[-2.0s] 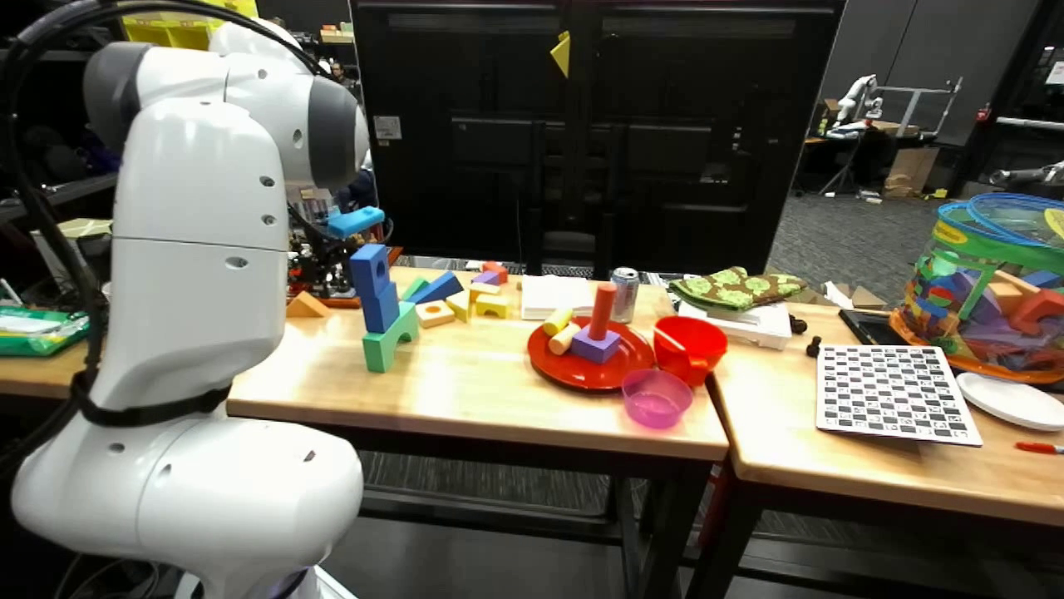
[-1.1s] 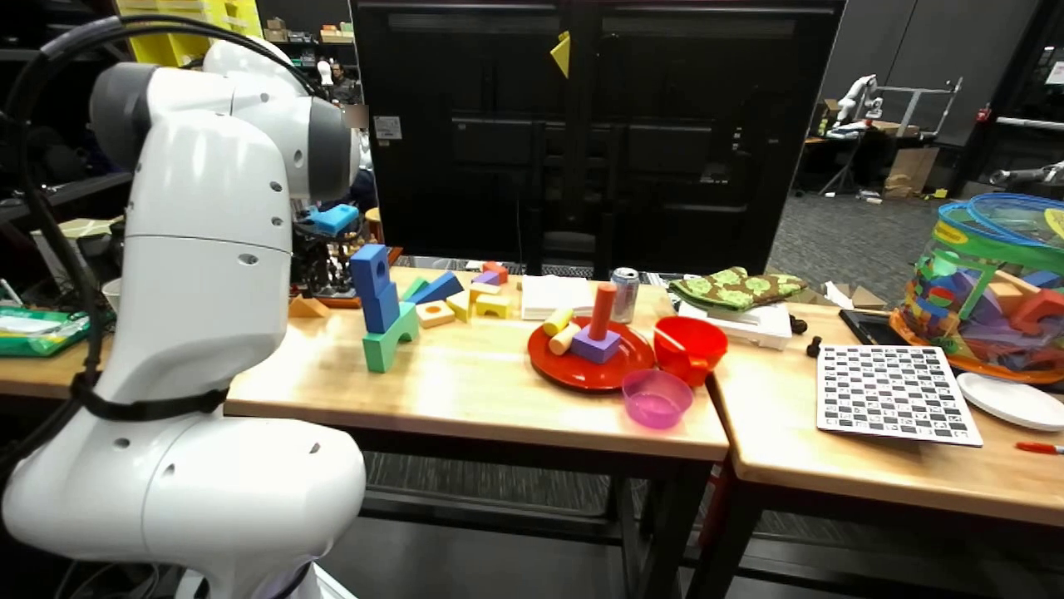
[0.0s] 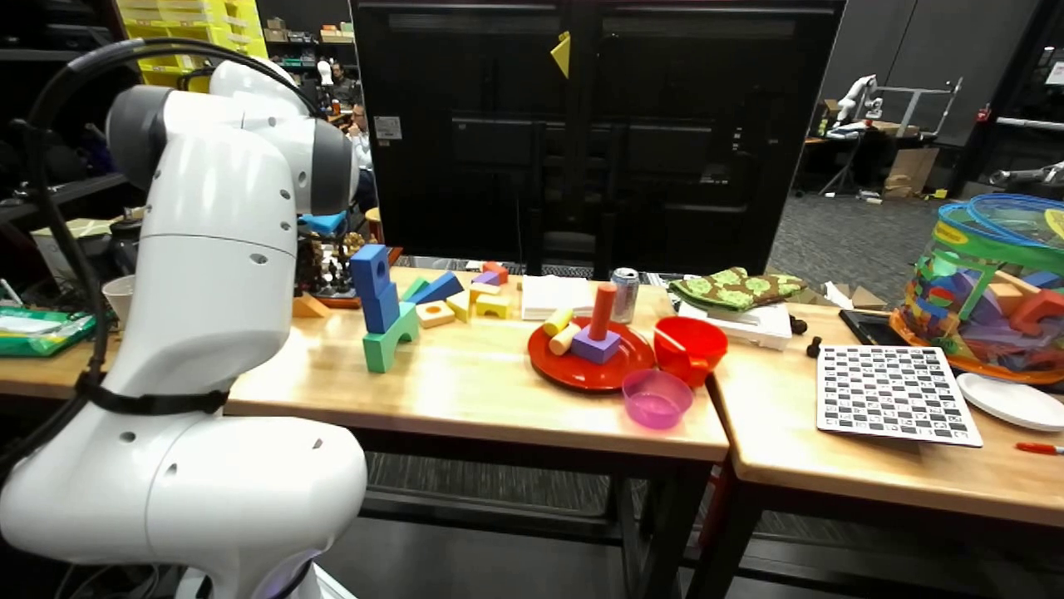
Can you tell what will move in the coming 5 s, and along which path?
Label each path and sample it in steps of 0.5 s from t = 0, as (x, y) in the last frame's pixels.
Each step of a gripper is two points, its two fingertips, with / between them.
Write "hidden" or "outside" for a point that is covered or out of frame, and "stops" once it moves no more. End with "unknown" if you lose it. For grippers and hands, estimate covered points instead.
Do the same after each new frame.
orange triangular block: (306, 306) (306, 306) (306, 306) (306, 306) (306, 310) (304, 306) (292, 283) (275, 257) (262, 231) (259, 217) (258, 223)
gripper: (310, 279)/(299, 294) (303, 280)/(291, 297) (303, 288)/(292, 306) (301, 297)/(293, 311) (299, 304)/(294, 313) (297, 299)/(292, 308) (285, 275)/(279, 285) (271, 250)/(263, 259) (260, 220)/(250, 231) (260, 206)/(246, 216) (260, 210)/(242, 219)

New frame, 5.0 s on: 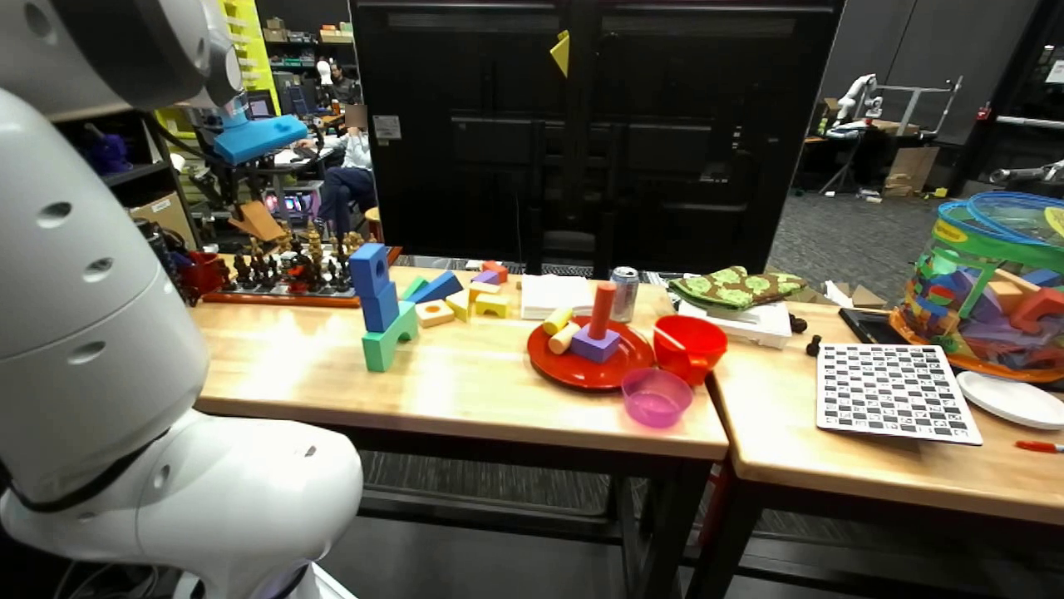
orange triangular block: (258, 223) (251, 231) (251, 240) (243, 243) (223, 240) (217, 235) (233, 218) (254, 202) (265, 198) (279, 198) (293, 205)
gripper: (260, 210)/(242, 219) (256, 218)/(235, 225) (260, 228)/(236, 234) (253, 228)/(228, 233) (230, 220)/(205, 227) (217, 217)/(194, 227) (242, 204)/(221, 216) (264, 190)/(243, 200) (275, 187)/(253, 197) (288, 188)/(265, 195) (302, 195)/(279, 201)

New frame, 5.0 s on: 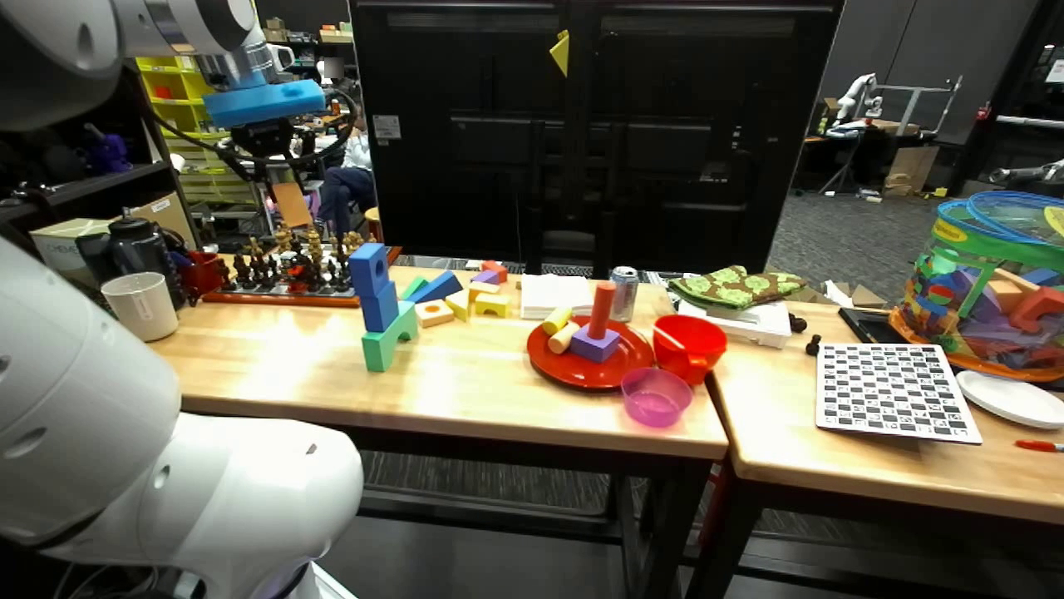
orange triangular block: (293, 205) (307, 214) (316, 221) (301, 220) (287, 220) (281, 223) (275, 226) (276, 226) (293, 221) (311, 217) (325, 216)
gripper: (302, 195)/(279, 201) (317, 205)/(293, 210) (325, 212)/(301, 216) (318, 212)/(294, 216) (299, 210)/(273, 212) (290, 217)/(264, 217) (289, 220)/(263, 218) (295, 220)/(269, 217) (314, 215)/(290, 213) (331, 211)/(308, 209) (344, 209)/(322, 207)

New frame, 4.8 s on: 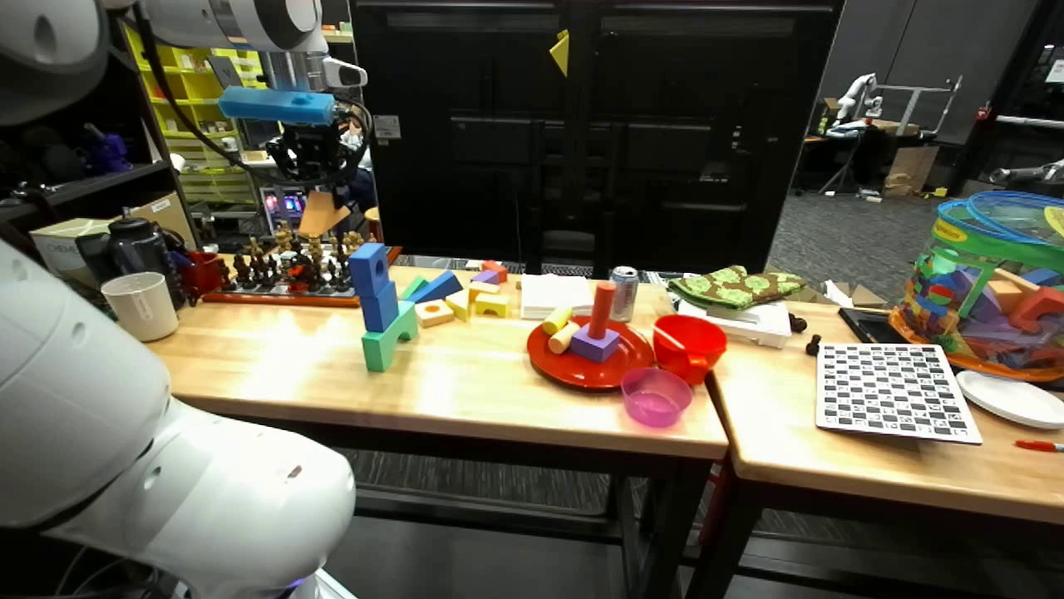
orange triangular block: (321, 215) (332, 217) (338, 221) (342, 225) (350, 229) (360, 234) (361, 238) (361, 241) (361, 241) (352, 241) (298, 289)
blue block with round hole: (371, 270) (371, 270) (371, 270) (371, 270) (371, 270) (371, 270) (371, 270) (371, 270) (371, 270) (363, 270) (333, 306)
gripper: (340, 209)/(317, 207) (351, 212)/(329, 209) (356, 216)/(335, 214) (360, 221)/(339, 218) (367, 224)/(346, 222) (377, 230)/(356, 227) (378, 233)/(357, 230) (380, 236)/(353, 232) (387, 232)/(340, 226) (365, 224)/(317, 223) (345, 224)/(297, 232)

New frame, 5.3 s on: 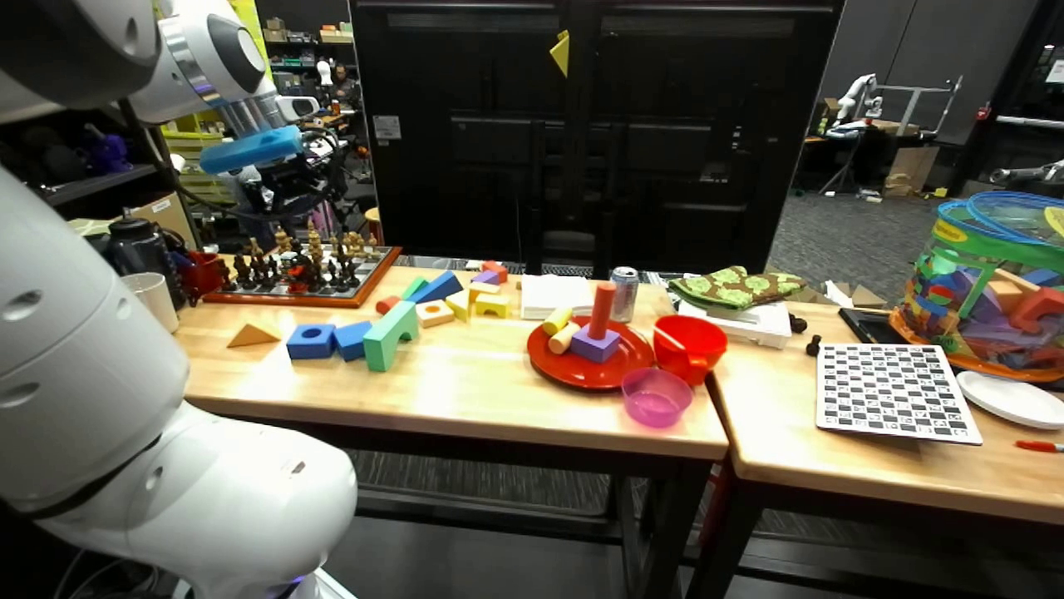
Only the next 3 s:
gripper: (342, 223)/(296, 234) (332, 218)/(288, 238) (318, 228)/(279, 259) (329, 240)/(296, 275) (339, 241)/(311, 278) stops

